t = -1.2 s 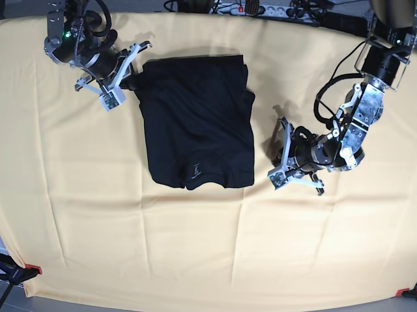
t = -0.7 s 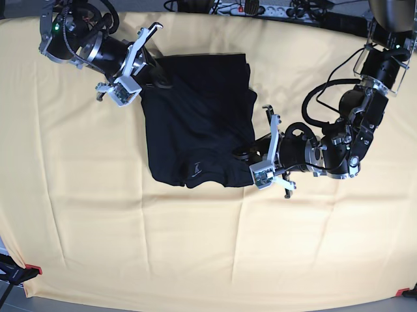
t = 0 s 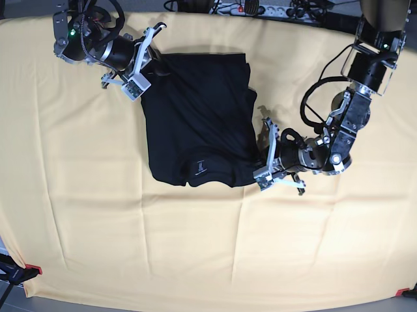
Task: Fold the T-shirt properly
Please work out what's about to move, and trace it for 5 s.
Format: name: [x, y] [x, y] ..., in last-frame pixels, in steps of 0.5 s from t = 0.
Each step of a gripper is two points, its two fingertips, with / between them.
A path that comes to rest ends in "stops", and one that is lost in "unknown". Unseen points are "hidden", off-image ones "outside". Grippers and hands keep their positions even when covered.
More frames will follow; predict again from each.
robot's left gripper: [246, 164]/[246, 164] [223, 123]/[222, 123] [218, 82]/[218, 82] [217, 71]/[217, 70] [237, 117]/[237, 116] [284, 121]/[283, 121] [302, 71]/[302, 71] outside outside outside outside
robot's right gripper: [173, 71]/[172, 71] [174, 140]/[173, 140] [188, 149]/[187, 150] [159, 172]/[158, 173] [157, 193]/[156, 193] [139, 120]/[138, 121] [110, 53]/[109, 53] outside outside outside outside

